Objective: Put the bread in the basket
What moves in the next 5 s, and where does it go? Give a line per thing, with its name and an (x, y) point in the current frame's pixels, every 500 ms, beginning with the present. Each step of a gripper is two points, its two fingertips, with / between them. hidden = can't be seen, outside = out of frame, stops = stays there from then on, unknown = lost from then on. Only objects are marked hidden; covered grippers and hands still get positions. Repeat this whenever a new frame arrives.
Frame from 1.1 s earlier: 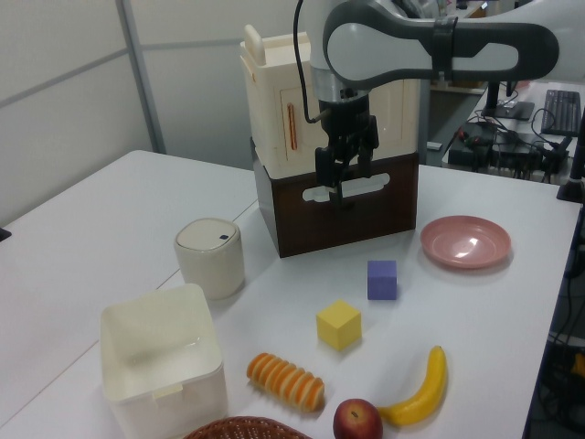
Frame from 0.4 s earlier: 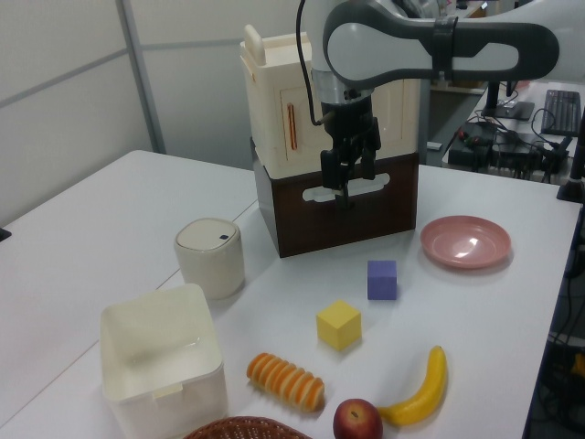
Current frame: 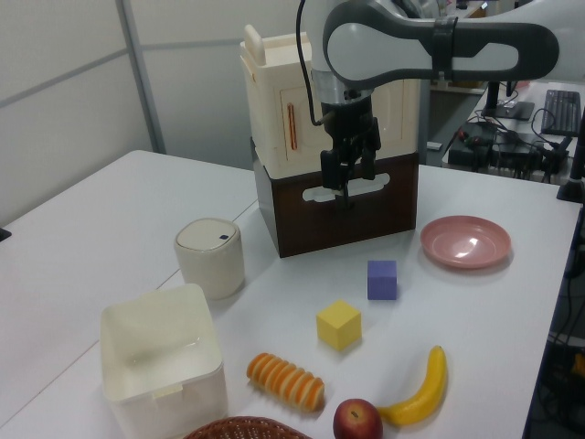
striped bread roll: (285, 381) (285, 381) (285, 381) (285, 381) (285, 381) (285, 381) (285, 381) (291, 372) (301, 372) (288, 437) hidden
gripper: (368, 180)/(344, 205) (367, 182)/(343, 208) (359, 190)/(335, 216) (342, 224)/(320, 251) (317, 283)/(296, 314) (298, 343)/(275, 377) (295, 366)/(274, 399) (291, 368)/(282, 382) (305, 352)/(296, 369) outside outside

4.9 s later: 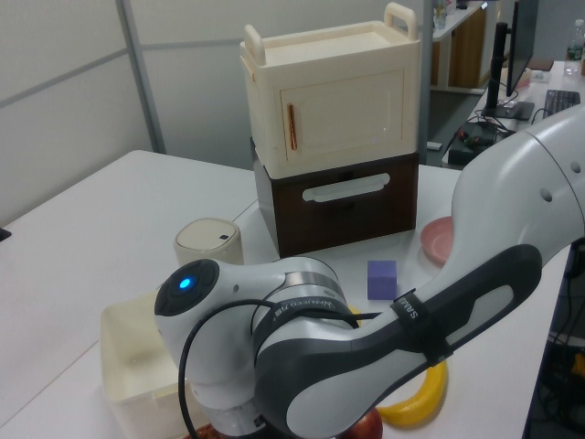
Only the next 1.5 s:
gripper: outside (281, 416)/outside (295, 279)/(277, 317) (339, 190)/(315, 218)

